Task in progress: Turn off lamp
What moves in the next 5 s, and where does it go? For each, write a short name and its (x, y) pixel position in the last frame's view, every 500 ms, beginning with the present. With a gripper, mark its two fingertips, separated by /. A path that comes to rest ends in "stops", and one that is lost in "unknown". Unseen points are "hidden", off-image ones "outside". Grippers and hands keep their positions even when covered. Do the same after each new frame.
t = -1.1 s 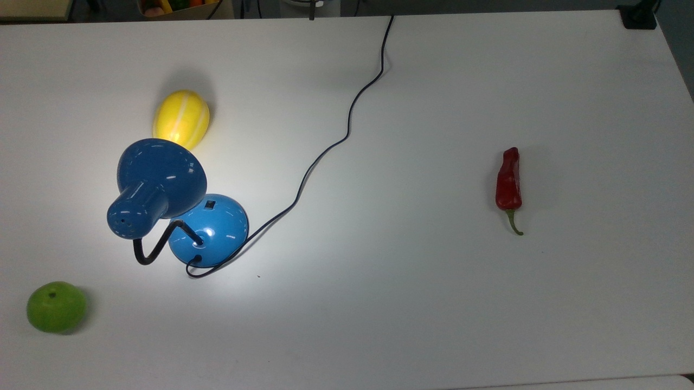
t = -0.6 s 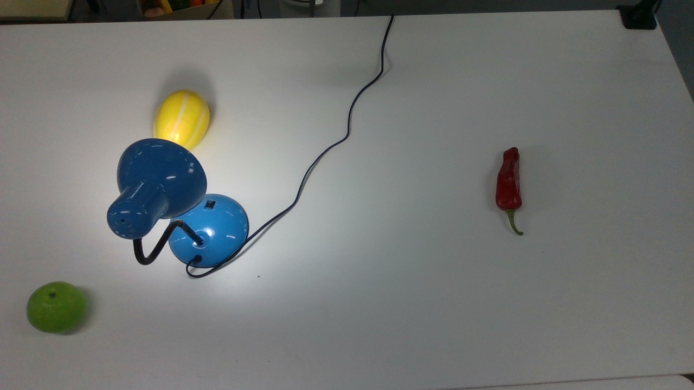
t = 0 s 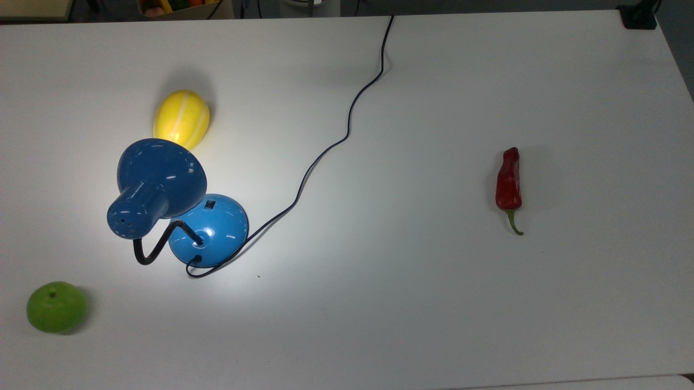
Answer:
robot gripper: (309, 16)/(312, 16) (292, 19)/(295, 19) (274, 20)/(278, 20) (251, 34)/(255, 34) (238, 83)/(243, 83) (219, 131)/(224, 131) (206, 167)/(210, 167) (204, 190)/(208, 190) (203, 197)/(208, 197) (205, 203)/(209, 203) (205, 204)/(210, 204)

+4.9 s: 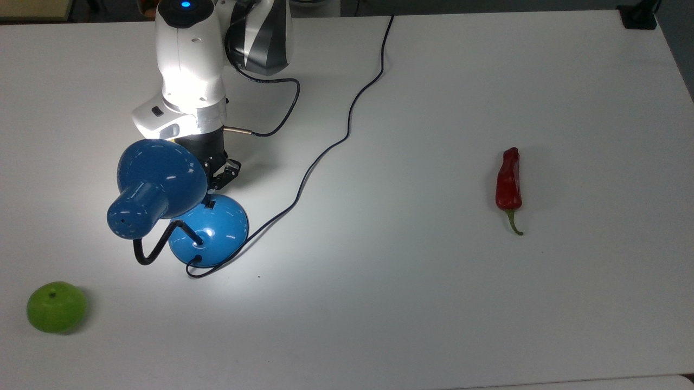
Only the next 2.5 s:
robot gripper: (205, 204)/(209, 204) (207, 205)/(211, 205) (214, 192)/(219, 192) (248, 156)/(252, 156) (284, 91)/(289, 91) (275, 42)/(279, 42)

